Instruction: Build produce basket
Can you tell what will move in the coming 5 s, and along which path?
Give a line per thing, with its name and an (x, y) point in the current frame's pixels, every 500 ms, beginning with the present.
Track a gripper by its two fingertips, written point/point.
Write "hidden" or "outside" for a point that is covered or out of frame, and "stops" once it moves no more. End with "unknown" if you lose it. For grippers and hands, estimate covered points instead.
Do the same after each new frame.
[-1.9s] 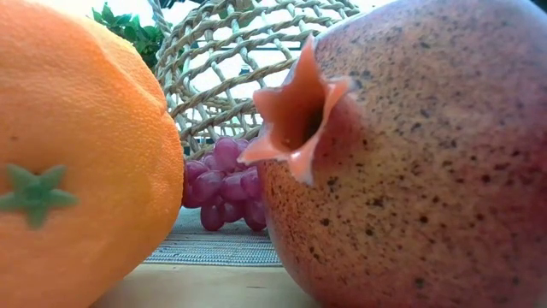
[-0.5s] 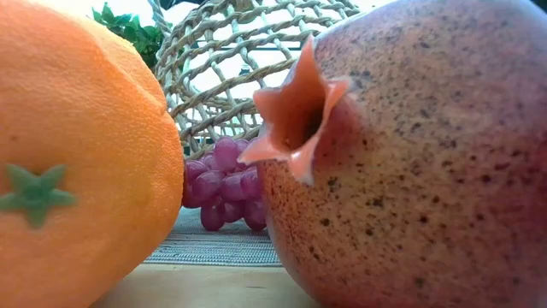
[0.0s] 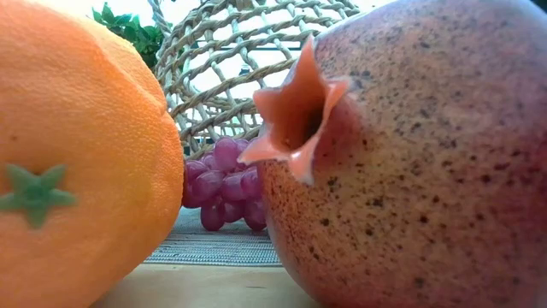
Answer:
black robot gripper: outside outside outside outside outside outside outside (243, 113)/(286, 102) (242, 112)/(284, 103) (228, 51)/(262, 62) (209, 51)/(241, 66)

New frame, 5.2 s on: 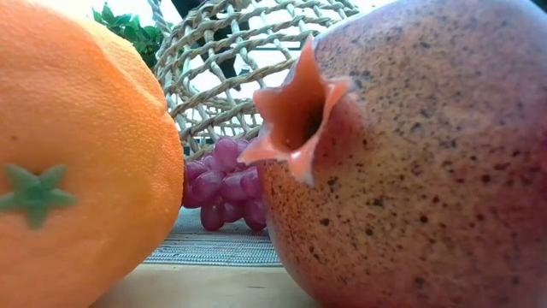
black robot gripper: (201, 60)/(232, 75) (209, 88)/(243, 95) (206, 86)/(242, 94) (140, 79)/(178, 79) (103, 82)/(146, 78) (96, 88)/(139, 83) (150, 88)/(187, 90) (219, 59)/(260, 58) (235, 20)/(283, 12) (241, 10)/(289, 5) outside

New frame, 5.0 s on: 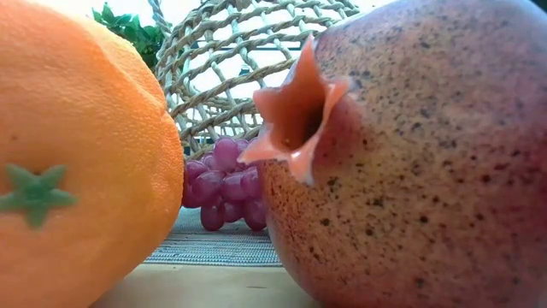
black robot gripper: outside outside outside outside outside outside outside outside (227, 36)/(269, 30) (236, 69)/(280, 60) (244, 102)/(291, 91)

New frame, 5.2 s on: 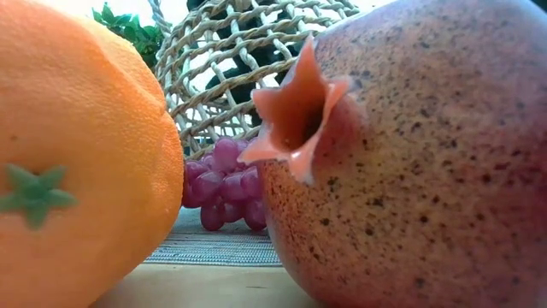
black robot gripper: (248, 115)/(295, 103) (265, 98)/(308, 90) (265, 90)/(306, 84) (260, 76)/(303, 71) (256, 62)/(301, 59) (257, 40)/(302, 39) (251, 32)/(299, 31) (248, 35)/(297, 34) (248, 38)/(296, 36) (248, 37)/(296, 35) (258, 32)/(307, 32)

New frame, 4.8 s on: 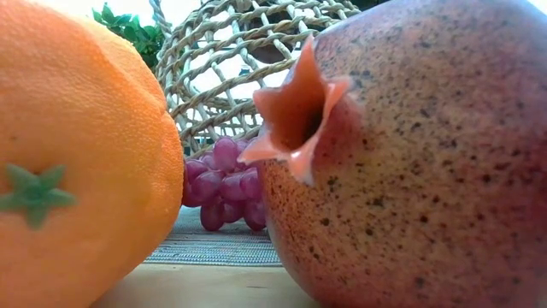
black robot gripper: (248, 38)/(296, 37) (273, 22)/(324, 24) (308, 15)/(352, 19) (346, 15)/(376, 13) outside outside outside outside outside outside outside

